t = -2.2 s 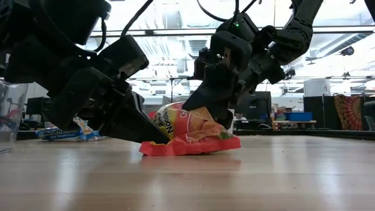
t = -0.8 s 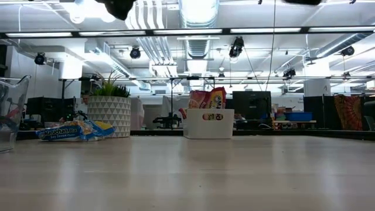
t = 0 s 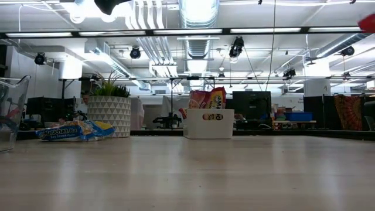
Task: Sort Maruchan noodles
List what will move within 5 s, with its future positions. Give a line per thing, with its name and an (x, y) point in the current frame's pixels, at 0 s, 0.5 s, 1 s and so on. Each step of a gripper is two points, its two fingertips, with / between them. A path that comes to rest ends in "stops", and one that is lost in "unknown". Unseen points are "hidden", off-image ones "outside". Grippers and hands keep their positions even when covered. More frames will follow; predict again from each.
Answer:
robot's left gripper: outside outside outside outside outside outside outside outside outside outside (111, 73)/(111, 73)
robot's right gripper: outside outside outside outside outside outside outside outside outside outside (279, 15)/(279, 15)

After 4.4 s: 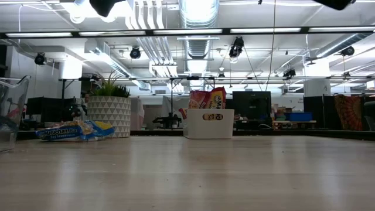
blue Maruchan noodle packet: (77, 131) (77, 131) (77, 131) (77, 131) (77, 131) (78, 131) (84, 132) (88, 132) stops
robot's left gripper: outside (121, 59)/(121, 59) (99, 102)/(99, 102) (91, 107)/(95, 110) (79, 113)/(90, 120) (79, 129)/(86, 133) (93, 121)/(93, 121) (111, 59)/(111, 59) (120, 54)/(124, 52) (105, 82)/(123, 81) (105, 112)/(120, 118)
robot's right gripper: outside (289, 14)/(289, 14) outside outside outside outside outside (249, 1)/(249, 1) (255, 8)/(255, 8) (268, 3)/(268, 3) (268, 3)/(268, 3)

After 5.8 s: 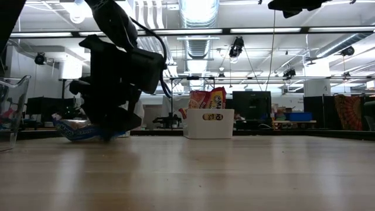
blue Maruchan noodle packet: (90, 130) (93, 127) (106, 108) (91, 62) (76, 15) hidden hidden hidden hidden hidden hidden
robot's left gripper: (99, 133)/(106, 139) (103, 125)/(103, 125) (111, 94)/(111, 94) (107, 66)/(107, 66) outside outside outside outside outside outside (110, 45)/(110, 45)
robot's right gripper: (269, 6)/(269, 6) (269, 7)/(269, 7) (270, 9)/(270, 9) (270, 10)/(270, 10) (270, 9)/(270, 9) (270, 9)/(270, 9) (270, 9)/(270, 9) (270, 9)/(270, 9) (270, 9)/(270, 9) outside outside

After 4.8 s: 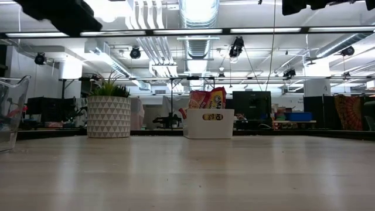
robot's left gripper: (99, 25)/(99, 25) (100, 41)/(100, 41) (86, 39)/(86, 39) (86, 50)/(86, 50) (85, 51)/(85, 51) (83, 49)/(83, 49) (82, 49)/(82, 49) (83, 53)/(83, 53) stops
robot's right gripper: outside (274, 2)/(274, 2) (276, 12)/(276, 12) (282, 12)/(282, 12) (299, 9)/(299, 9) (306, 12)/(306, 12) (304, 28)/(304, 28) (295, 43)/(295, 43) (296, 42)/(296, 42) (295, 59)/(295, 59) (291, 62)/(291, 62)

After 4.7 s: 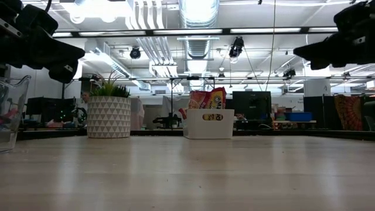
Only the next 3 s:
robot's right gripper: (295, 59)/(295, 59) (290, 64)/(290, 64) stops

